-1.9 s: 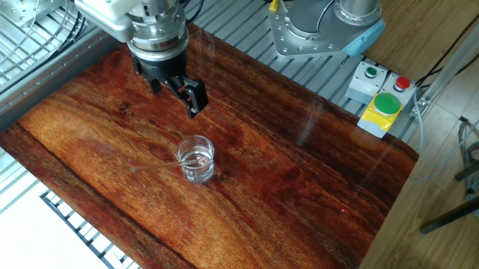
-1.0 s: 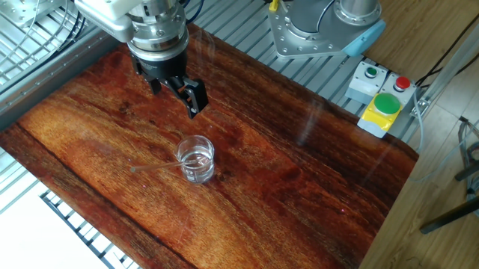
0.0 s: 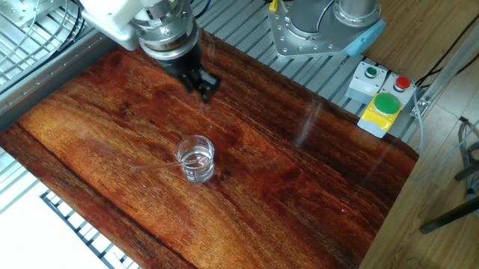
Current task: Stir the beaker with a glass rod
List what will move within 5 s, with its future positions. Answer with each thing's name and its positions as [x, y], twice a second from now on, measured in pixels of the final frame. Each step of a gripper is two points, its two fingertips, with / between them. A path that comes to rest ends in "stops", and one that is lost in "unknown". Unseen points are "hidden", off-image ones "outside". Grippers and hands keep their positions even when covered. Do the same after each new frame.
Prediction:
gripper: [200, 92]/[200, 91] [205, 79]/[205, 79] [207, 89]/[207, 88] [211, 87]/[210, 86] [209, 93]/[208, 93] [201, 93]/[200, 93] [190, 109]/[189, 108] [196, 120]/[187, 116] [196, 126]/[181, 119] [189, 131]/[174, 123] [186, 131]/[173, 124]

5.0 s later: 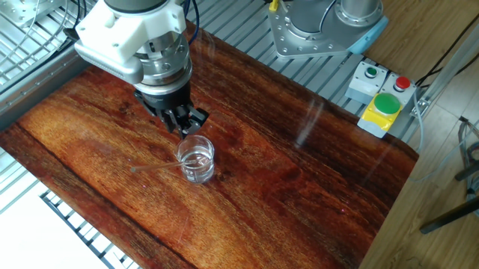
gripper: [186, 131]/[173, 124] [188, 133]/[176, 126] [189, 137]/[176, 130] [188, 139]/[175, 132] [186, 147]/[173, 140] [182, 154]/[169, 147] [181, 161]/[168, 153] [177, 166]/[164, 159] [172, 167]/[159, 160] [170, 169]/[158, 163] [168, 170]/[159, 164]

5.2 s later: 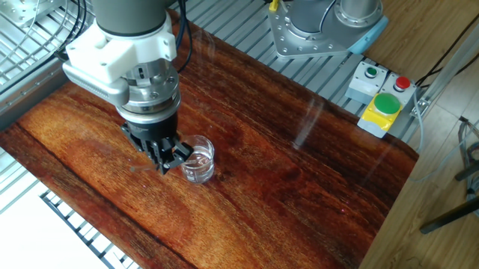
clear glass rod: [169, 164] [168, 164] [169, 161] [169, 157] [168, 152] [166, 149] [163, 159] [166, 156] stops
gripper: [168, 169]/[159, 164] [164, 163]/[163, 162] [165, 159]/[164, 159] [164, 155]/[164, 155] [163, 149]/[163, 149] [159, 148]/[158, 147] [155, 159]/[155, 158] [161, 161]/[160, 161] [164, 151]/[164, 151] [158, 147]/[158, 146] [158, 152]/[157, 152]

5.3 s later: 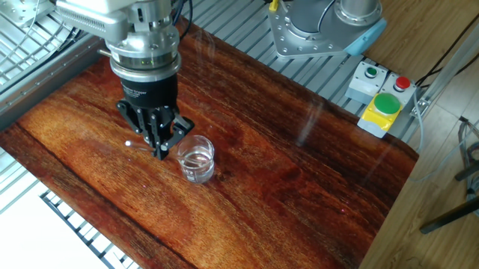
clear glass rod: [166, 154] [167, 149] [165, 150] [165, 156] [170, 153] [172, 146] [167, 155] [173, 159] [178, 151] [176, 146] [173, 149]
gripper: [161, 151]/[161, 151] [162, 146]/[162, 145] [157, 144]/[156, 144] [159, 155]/[158, 155] [167, 148]/[167, 148] [163, 143]/[162, 142] [158, 152]/[157, 151] [167, 157]/[166, 157] [173, 146]/[173, 146] [168, 137]/[167, 137] [165, 142]/[164, 142]

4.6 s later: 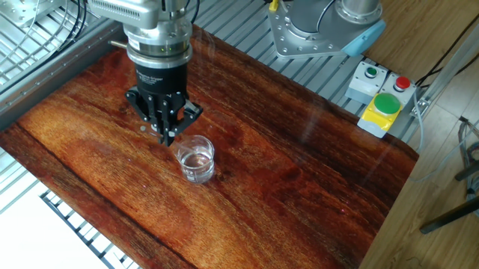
clear glass rod: [176, 145] [173, 149] [173, 152] [173, 152] [172, 153] [170, 155] [172, 159] [177, 164] [181, 170] [192, 169] [203, 169]
gripper: [167, 137]/[166, 137] [165, 143]/[164, 143] [165, 149]/[165, 149] [166, 150]/[165, 149] [164, 150]/[163, 150] [162, 153]/[161, 153] [163, 156]/[158, 153] [166, 157]/[156, 152] [167, 156]/[157, 152] [163, 151]/[162, 150] [160, 142]/[159, 141]

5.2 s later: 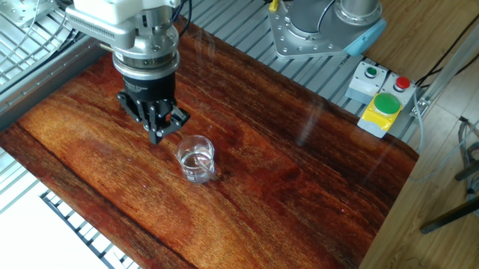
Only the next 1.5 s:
clear glass rod: [207, 169] [219, 162] [228, 152] [231, 147]
gripper: [158, 137]/[158, 137] [163, 116]/[162, 115] [166, 105]/[166, 104] [171, 108]/[171, 107]

